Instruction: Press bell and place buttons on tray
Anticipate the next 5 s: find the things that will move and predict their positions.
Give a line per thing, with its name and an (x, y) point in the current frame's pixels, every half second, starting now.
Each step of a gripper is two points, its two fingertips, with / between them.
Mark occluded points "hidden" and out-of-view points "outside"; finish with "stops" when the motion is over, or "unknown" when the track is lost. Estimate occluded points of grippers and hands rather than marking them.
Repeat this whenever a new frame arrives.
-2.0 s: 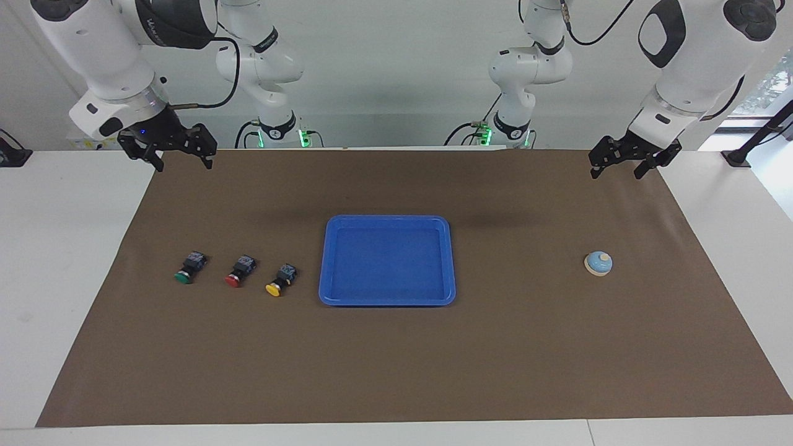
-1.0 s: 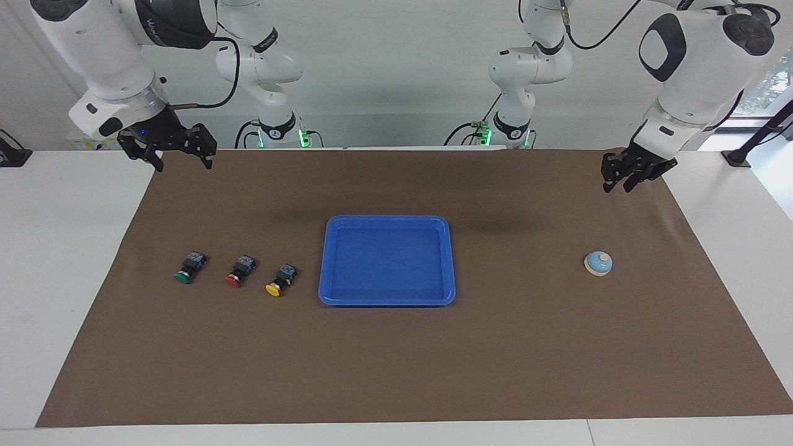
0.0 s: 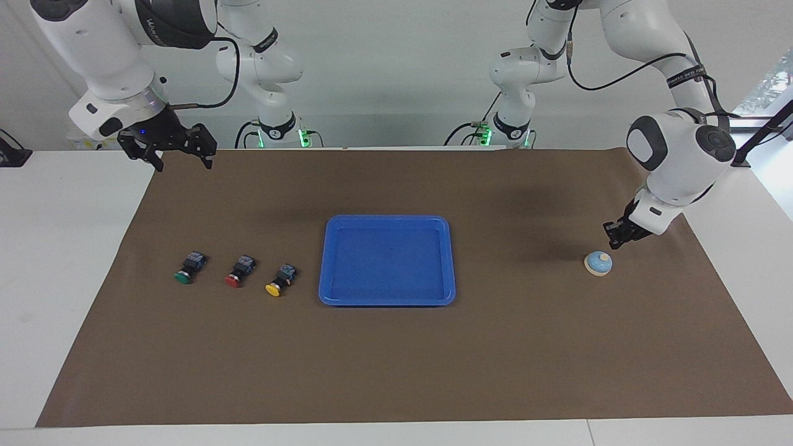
robot's left gripper: (618, 244)/(618, 244) (607, 255)/(608, 254) (604, 250)/(617, 249) (603, 197)/(639, 195) (589, 183)/(626, 183) (595, 184)/(633, 184) (592, 184)/(630, 185) (584, 183)/(623, 184) (586, 185)/(625, 185) (590, 187)/(629, 185) (593, 180)/(632, 179)
robot's right gripper: (162, 167)/(207, 165) (162, 167)/(207, 165) (162, 167)/(207, 165) (162, 167)/(207, 165) (162, 167)/(207, 165) (162, 167)/(207, 165) (162, 167)/(208, 165) (173, 179)/(217, 176) (224, 224)/(262, 228) (255, 264)/(287, 273) (269, 271)/(299, 283)

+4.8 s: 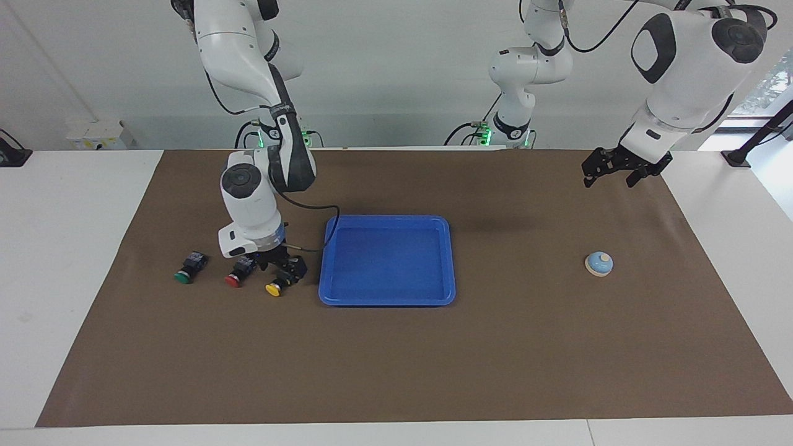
yellow push button: (281, 280) (281, 280) (280, 278) (331, 257) (353, 256) stops
robot's right gripper: (265, 269)/(295, 281) (273, 277)/(297, 286) (279, 278)/(291, 282) (327, 256)/(343, 256) (347, 258)/(361, 256) (352, 255)/(366, 253) (318, 251)/(353, 248) (226, 254)/(261, 262) (217, 261)/(247, 271) (227, 267)/(252, 275) (237, 268)/(251, 272)

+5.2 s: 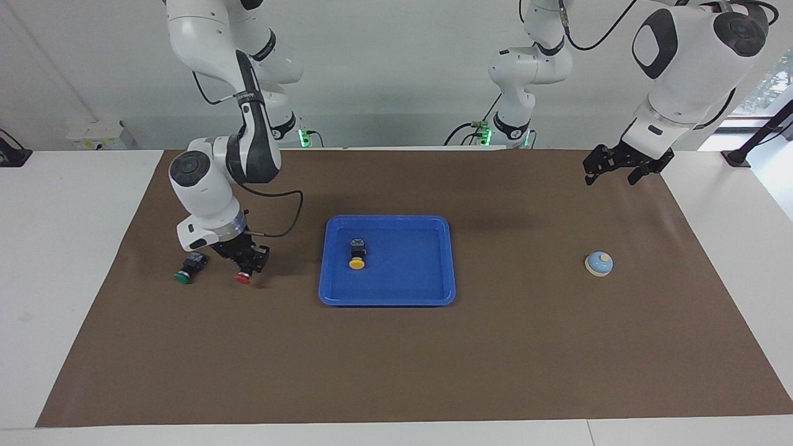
red push button: (248, 268) (321, 259) (381, 255) (388, 259) stops
green push button: (191, 268) (191, 268) (191, 268) (191, 268) (191, 268) (191, 268) (191, 268) (191, 268) (191, 267) (206, 264) (277, 257)
robot's right gripper: (245, 266)/(260, 270) (312, 258)/(330, 259) (375, 255)/(392, 253) (379, 262)/(395, 260) (342, 254)/(377, 258) (224, 249)/(260, 259) (159, 248)/(192, 256) (174, 255)/(205, 262) (185, 260)/(202, 264) (197, 257)/(211, 260) (279, 246)/(295, 248)

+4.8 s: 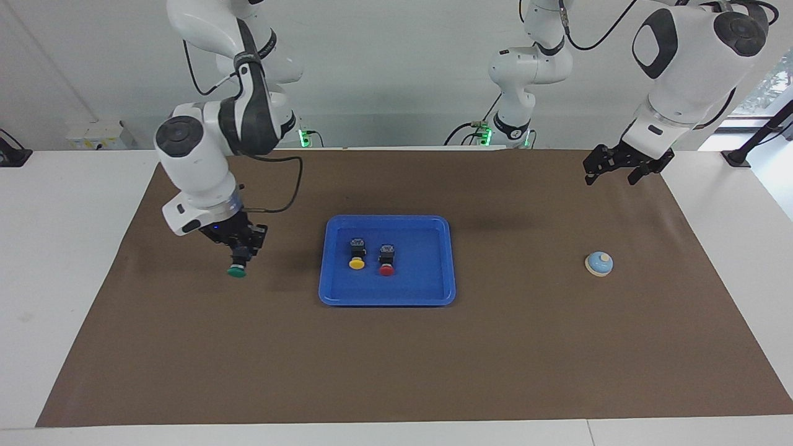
green push button: (239, 261) (349, 248) (406, 252) (414, 254) stops
robot's left gripper: (593, 180)/(633, 179) (593, 180)/(633, 179) (593, 180)/(633, 179) (593, 180)/(633, 179) (593, 180)/(633, 179) (593, 180)/(633, 179) (593, 180)/(632, 179) (593, 180)/(633, 179) (604, 181)/(642, 178) (626, 215)/(631, 215) (616, 246)/(617, 246)
robot's right gripper: (239, 250)/(255, 252) (348, 236)/(364, 237) (405, 245)/(420, 245) (406, 250)/(420, 249) (396, 243)/(424, 244) (317, 238)/(355, 244) (234, 234)/(276, 235) (183, 200)/(227, 198) (166, 173)/(209, 170) (165, 176)/(209, 173) (158, 173)/(203, 171)

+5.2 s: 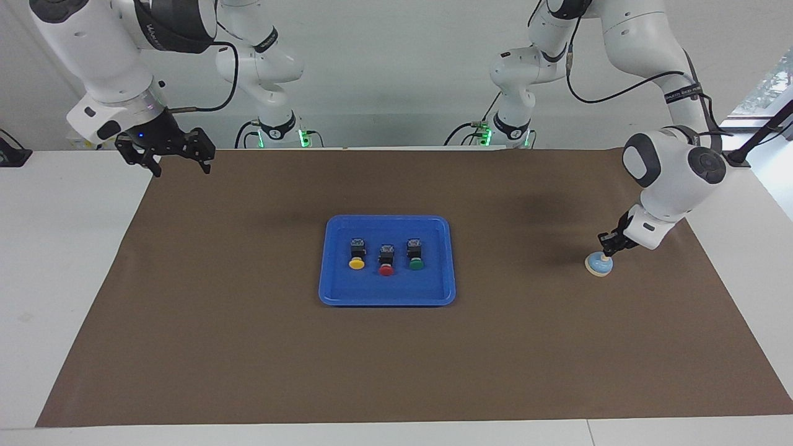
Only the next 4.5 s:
robot's left gripper: (612, 252)/(612, 252) (607, 256)/(615, 255) (609, 209)/(644, 206) (604, 178)/(641, 176) (603, 183)/(644, 182) stops

